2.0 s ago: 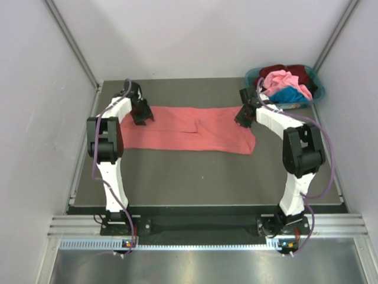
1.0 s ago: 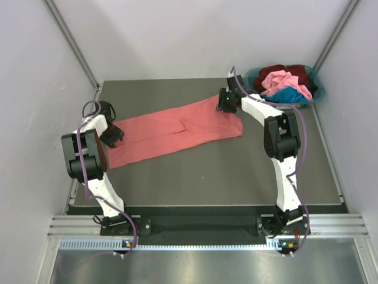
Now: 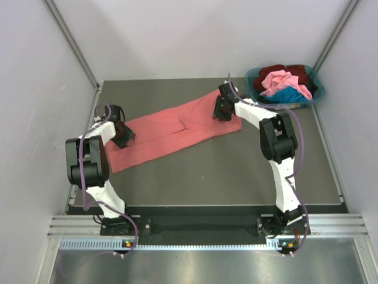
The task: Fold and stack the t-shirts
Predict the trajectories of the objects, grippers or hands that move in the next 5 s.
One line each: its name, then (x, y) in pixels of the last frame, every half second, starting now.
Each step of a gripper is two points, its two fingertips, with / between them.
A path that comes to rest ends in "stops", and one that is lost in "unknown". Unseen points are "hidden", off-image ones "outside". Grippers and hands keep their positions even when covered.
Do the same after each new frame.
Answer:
coral t-shirt: (174, 131) (174, 131) (174, 131) (174, 131) (174, 131) (174, 131) (174, 132) (174, 132) (175, 135) (185, 140) (185, 140)
robot's left gripper: (128, 146)/(134, 140) (137, 152)/(143, 146) (139, 145)/(145, 139) (135, 150)/(142, 145) (135, 144)/(142, 139) (131, 148)/(137, 142) (129, 154)/(136, 149) (132, 142)/(140, 138) (140, 157)/(147, 152) (156, 165)/(164, 159) (140, 166)/(148, 163)
robot's right gripper: (214, 118)/(220, 120) (214, 110)/(219, 111) (214, 117)/(214, 117) (218, 128)/(218, 128) (225, 123)/(225, 123) (237, 121)/(237, 121) (235, 119)/(236, 119) (206, 123)/(207, 124) (215, 117)/(216, 118) (218, 107)/(219, 107) (212, 113)/(214, 113)

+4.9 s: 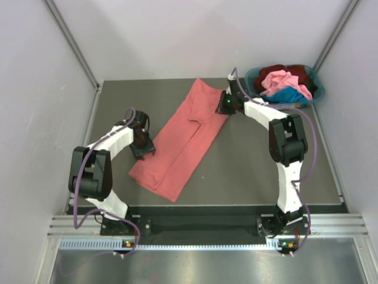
coral t-shirt: (185, 140) (186, 140) (194, 140) (198, 137) (199, 137) (200, 142) (201, 145) stops
robot's left gripper: (144, 159)/(153, 155) (138, 170)/(146, 165) (158, 188)/(165, 182) (158, 148)/(167, 145) (157, 174)/(161, 173) (167, 187)/(167, 186) (166, 194)/(172, 191) (160, 193)/(168, 190) (157, 198)/(165, 195) (156, 195)/(163, 193) (158, 198)/(161, 196)
robot's right gripper: (215, 113)/(217, 113) (210, 127)/(212, 127) (221, 121)/(223, 121) (220, 119)/(223, 119) (225, 141)/(229, 142) (221, 181)/(229, 182) (211, 200)/(219, 201) (214, 206)/(220, 207) stops

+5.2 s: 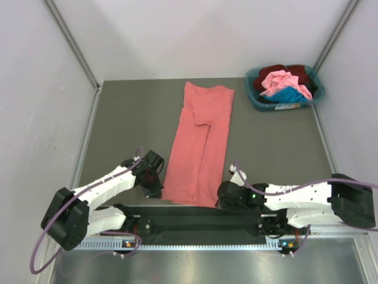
coral t-shirt: (200, 145) (201, 145) (203, 143) (203, 137) (203, 137) (203, 137) (203, 137) (203, 137) (203, 136) (203, 133) (203, 130)
robot's left gripper: (161, 197)/(161, 197) (168, 198)/(168, 198) (172, 186)/(172, 186) (172, 168)/(172, 168) (173, 148)/(174, 148) (173, 194)/(178, 192) (178, 194)/(184, 190) (181, 198)/(185, 195) (182, 189)/(182, 189) (175, 178)/(175, 178) (180, 153)/(180, 153)
robot's right gripper: (216, 204)/(220, 205) (222, 202)/(222, 202) (225, 195)/(225, 195) (229, 174)/(229, 174) (228, 158)/(228, 158) (229, 168)/(229, 168) (230, 171)/(230, 171) (230, 173)/(230, 173) (231, 177)/(231, 177) (227, 178)/(227, 178) (225, 157)/(225, 157)

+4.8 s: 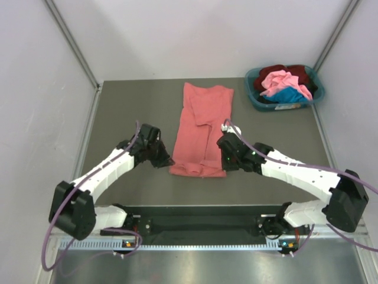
coral t-shirt: (203, 131) (203, 126) (204, 124) (203, 122) (204, 121) (204, 120) (204, 120) (204, 120) (204, 122) (204, 130) (204, 138)
robot's left gripper: (174, 163)/(174, 163) (181, 137)/(181, 137) (180, 125)/(180, 125) (181, 124)/(181, 124) (181, 118)/(181, 118) (178, 114)/(180, 112) (168, 131)/(174, 128) (170, 150)/(176, 147) (173, 148)/(173, 148) (172, 162)/(172, 162) (168, 161)/(172, 159)
robot's right gripper: (224, 164)/(224, 164) (230, 143)/(230, 143) (233, 132)/(233, 132) (229, 126)/(229, 126) (232, 125)/(232, 125) (230, 120)/(235, 120) (228, 137)/(235, 136) (225, 154)/(231, 154) (225, 155)/(226, 155) (231, 167)/(231, 167) (235, 171)/(238, 171)

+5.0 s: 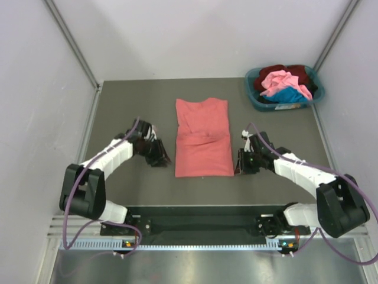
robot's left gripper: (167, 165)/(172, 163) (181, 147)/(183, 146) (181, 136)/(183, 135) (176, 131)/(180, 130) (176, 136)/(180, 134) (179, 136)/(179, 136) (178, 135)/(178, 135) (172, 135)/(178, 132) (167, 166)/(174, 162) (172, 176)/(179, 172) (175, 176)/(180, 172)
robot's right gripper: (235, 173)/(238, 173) (225, 143)/(227, 143) (227, 134)/(229, 134) (226, 134)/(230, 134) (227, 136)/(231, 136) (228, 135)/(229, 136) (230, 136)/(230, 136) (229, 134)/(236, 134) (236, 166)/(244, 168) (231, 174)/(238, 175) (228, 174)/(233, 175)

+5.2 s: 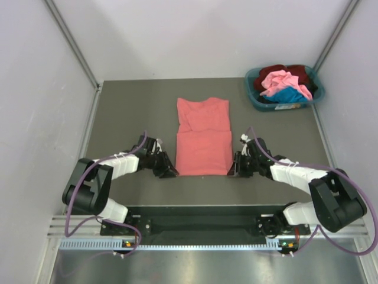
coral t-shirt: (204, 137) (205, 140) (206, 136) (206, 128) (206, 124) (206, 122) (206, 117) stops
robot's left gripper: (176, 175)/(178, 174) (175, 174)/(175, 174) (173, 160)/(173, 160) (173, 136)/(173, 136) (175, 113)/(175, 113) (178, 103)/(178, 103) (179, 97)/(179, 97) (181, 94)/(181, 94) (168, 95)/(173, 91) (173, 122)/(179, 119) (175, 125)/(176, 124)
robot's right gripper: (229, 174)/(231, 175) (234, 177)/(234, 177) (237, 168)/(237, 168) (238, 143)/(238, 143) (236, 118)/(236, 118) (234, 108)/(234, 108) (231, 100)/(231, 100) (231, 100)/(231, 100) (231, 103)/(239, 104) (228, 128)/(236, 129) (224, 134)/(228, 134)

